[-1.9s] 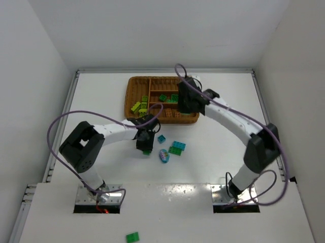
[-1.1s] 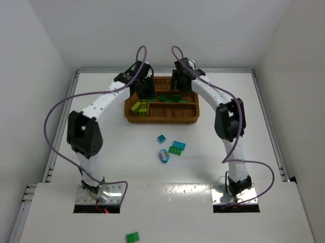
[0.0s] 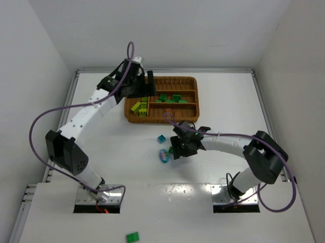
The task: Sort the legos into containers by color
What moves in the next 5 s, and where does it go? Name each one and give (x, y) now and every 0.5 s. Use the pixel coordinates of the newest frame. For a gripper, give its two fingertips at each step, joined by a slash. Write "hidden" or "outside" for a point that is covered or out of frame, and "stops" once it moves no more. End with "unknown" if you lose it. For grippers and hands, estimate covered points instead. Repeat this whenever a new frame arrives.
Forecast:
green brick: (182, 102) (182, 102) (182, 102) (182, 102) hidden hidden (174, 102) stops
long green brick: (175, 151) (175, 150) (179, 150) (181, 152) (184, 130) (183, 105) (182, 100) stops
long blue brick: hidden hidden hidden hidden (179, 138) (179, 138) (179, 138) (179, 138) (179, 138) (175, 137) (183, 107)
robot's left gripper: (141, 94)/(156, 92) (135, 105)/(150, 104) (135, 105)/(150, 104) (135, 106)/(151, 105) (133, 109)/(148, 107) (123, 109)/(138, 105) (122, 112)/(137, 107) (123, 118)/(138, 114) stops
robot's right gripper: (175, 158)/(185, 156) (169, 151)/(180, 148) (171, 149)/(179, 145) (178, 151)/(181, 150) (183, 128)/(187, 127) (177, 97)/(181, 98) (176, 96)/(186, 96) (180, 138)/(195, 140) (170, 137)/(183, 140) (174, 136)/(178, 136) (181, 104)/(186, 104)

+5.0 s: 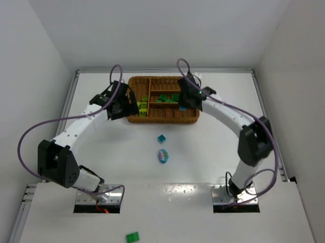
long blue brick: (183, 106) (177, 90) (176, 83) (174, 85) (172, 86) stops
small square blue brick: (161, 139) (161, 139) (161, 139) (161, 139) (161, 139) (161, 139) (161, 139) hidden (175, 95) (172, 85) (170, 84)
robot's left gripper: (122, 116)/(137, 113) (125, 114)/(140, 111) (128, 115)/(142, 112) (129, 116)/(143, 113) (126, 114)/(141, 111) (120, 117)/(135, 113) (119, 117)/(134, 112) (118, 117)/(133, 112) stops
robot's right gripper: (181, 103)/(186, 104) (176, 86)/(180, 87) (176, 80)/(179, 81) (173, 81)/(181, 84) (177, 89)/(188, 90) (164, 145)/(177, 140) (155, 141)/(165, 136) (164, 134)/(168, 132) (172, 89)/(176, 89) (170, 83)/(174, 84) (171, 87)/(181, 88)

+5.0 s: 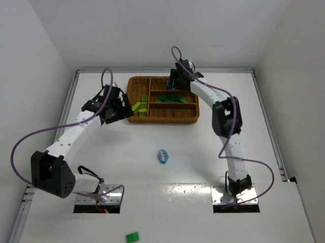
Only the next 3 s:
oval blue printed brick: (163, 156) (163, 156) (165, 156) (169, 137) (183, 88) (180, 85) (179, 85)
robot's right gripper: (171, 87)/(181, 88) (161, 148)/(175, 144) (160, 160)/(172, 155) (168, 138)/(175, 136) (180, 83)/(187, 84) (177, 81)/(190, 83) (197, 83)/(214, 87)

